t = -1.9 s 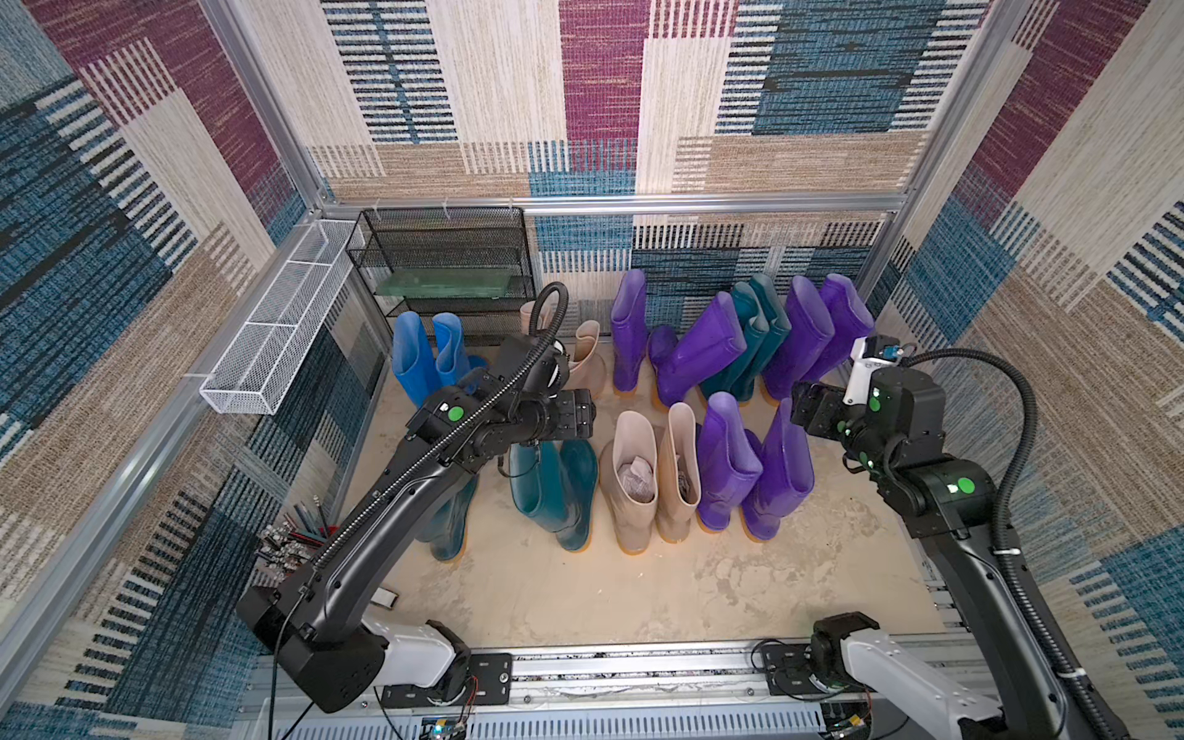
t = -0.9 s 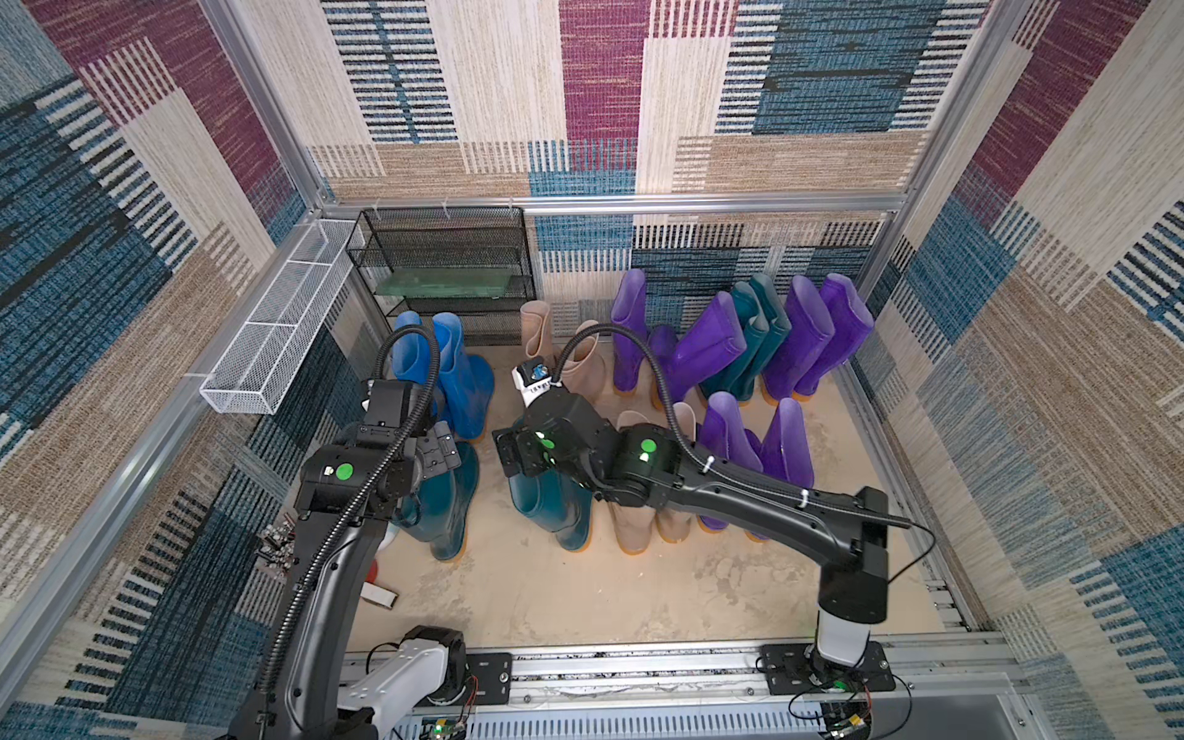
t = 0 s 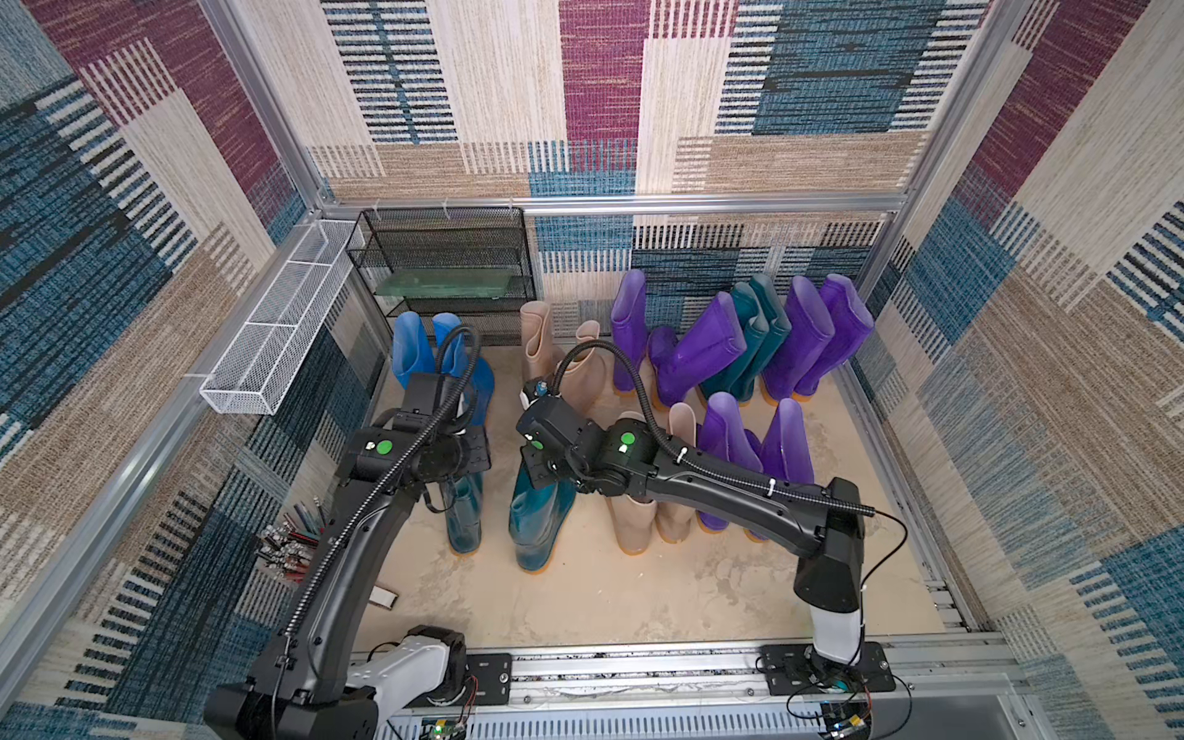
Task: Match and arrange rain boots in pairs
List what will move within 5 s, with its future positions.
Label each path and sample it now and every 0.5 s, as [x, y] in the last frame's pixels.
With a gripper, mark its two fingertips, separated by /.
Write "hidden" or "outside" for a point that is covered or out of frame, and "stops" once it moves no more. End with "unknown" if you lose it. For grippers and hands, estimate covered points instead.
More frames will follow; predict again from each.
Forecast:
teal rain boot: [459, 487] [510, 479] stops
teal rain boot: [540, 505] [566, 499] [569, 492] [572, 487] stops
robot's left gripper: [471, 452]/[474, 451] [532, 445]/[535, 445] [517, 452]/[520, 452] [516, 457]/[520, 457] [487, 427]/[539, 425] [485, 389]/[534, 383] [482, 388]/[526, 381] [488, 386]/[530, 379] [490, 387]/[531, 380] [487, 391]/[530, 384] [503, 352]/[545, 349]
robot's right gripper: [535, 448]/[539, 446] [566, 441]/[570, 440] [550, 443]/[553, 441] [553, 438]/[577, 425] [633, 333]/[677, 327] [715, 351]/[754, 365] [698, 340]/[700, 340] [691, 331]/[695, 330] [710, 331]/[713, 330] [662, 344]/[691, 335] [656, 314]/[699, 306]

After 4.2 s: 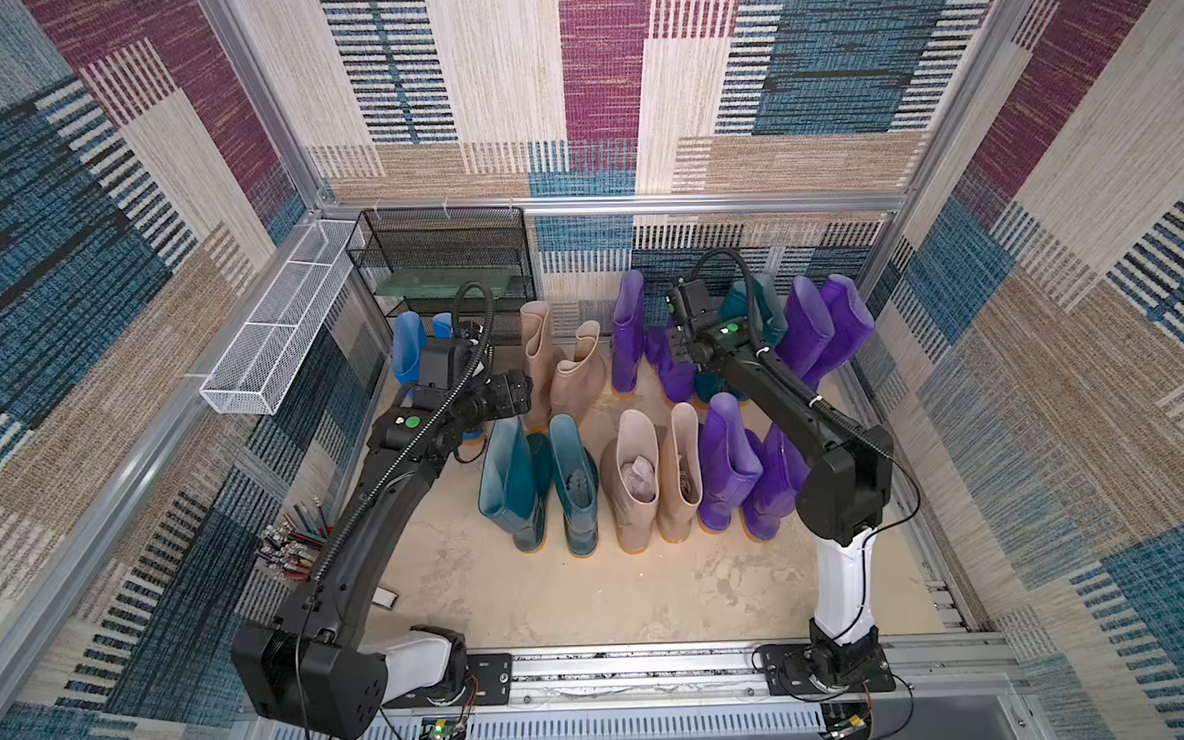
robot's left gripper: [489, 389]/[530, 382] [484, 386]/[531, 379] [541, 338]/[579, 341] [563, 338]/[583, 343] [547, 332]/[548, 332] [557, 322]/[561, 321] [571, 330]/[606, 336] [575, 320]/[579, 320] [565, 319]/[593, 319] [549, 301]/[596, 302] [531, 311]/[584, 312]
robot's right gripper: [694, 333]/[699, 332] [664, 332]/[701, 323] [628, 301]/[672, 295] [620, 312]/[634, 311] [629, 315]/[631, 315] [637, 318]/[640, 318] [638, 319]/[640, 319] [634, 323]/[636, 323] [621, 320]/[624, 321] [616, 334]/[619, 335] [670, 309]/[710, 315]

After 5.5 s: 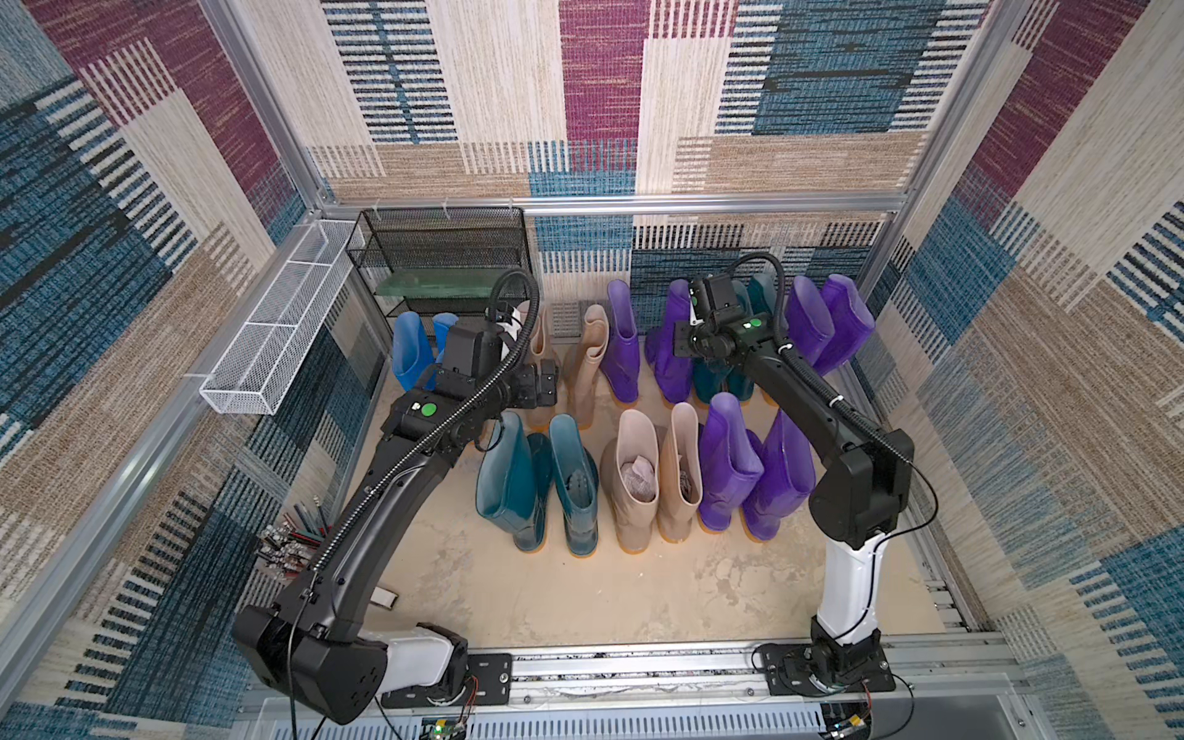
robot's left gripper: [502, 369]/[556, 371] [492, 369]/[545, 369] [491, 368]/[544, 369] [452, 384]/[511, 379] [373, 413]/[445, 408] [377, 359]/[446, 354] [372, 376]/[413, 355] [399, 403]/[444, 393] [423, 447]/[471, 440] [429, 465]/[476, 459] [436, 457]/[481, 452]
robot's right gripper: [682, 338]/[689, 338] [657, 336]/[660, 336] [673, 322]/[710, 324] [761, 343]/[814, 353] [814, 339]/[875, 350] [826, 299]/[884, 306] [816, 327]/[869, 329] [825, 334]/[876, 337] [821, 347]/[871, 348] [819, 347]/[869, 348] [812, 351]/[859, 353]

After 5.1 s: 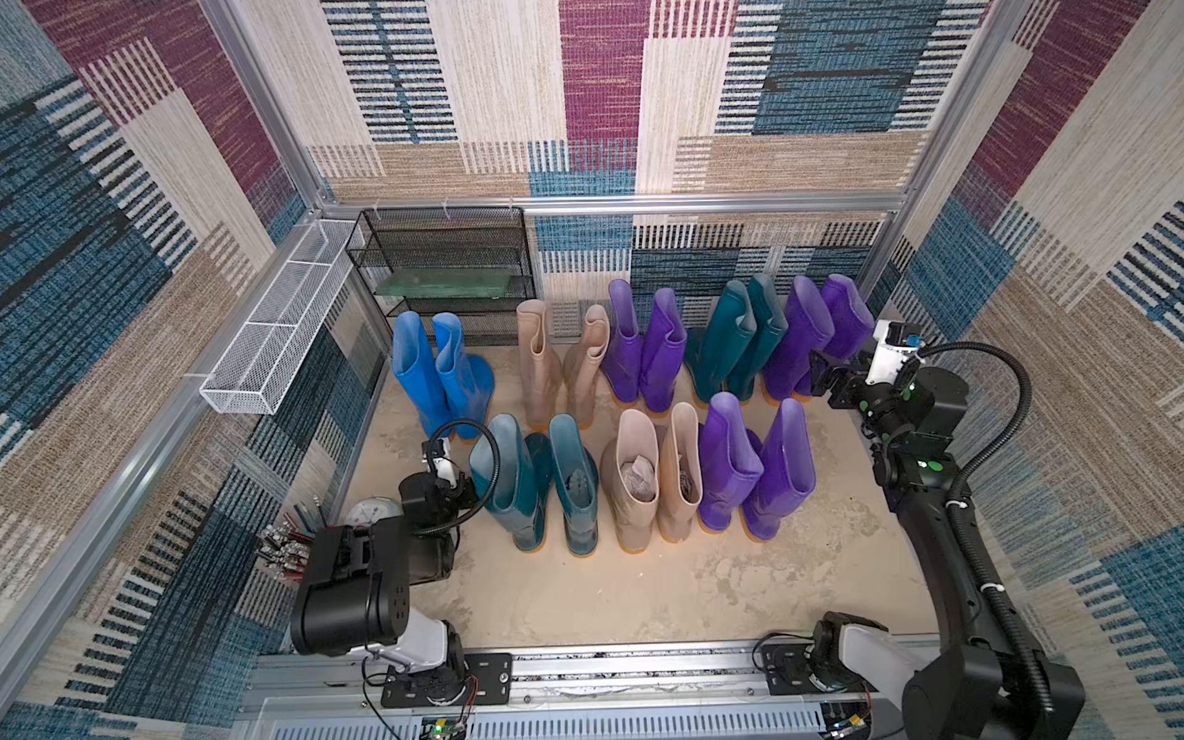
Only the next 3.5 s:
robot's left gripper: [441, 467]/[485, 462] [439, 451]/[483, 447] [446, 443]/[490, 441] stops
robot's right gripper: [811, 351]/[859, 353] [806, 361]/[853, 363] [780, 424]/[822, 425] [763, 438]/[807, 440] [776, 423]/[821, 431] stops

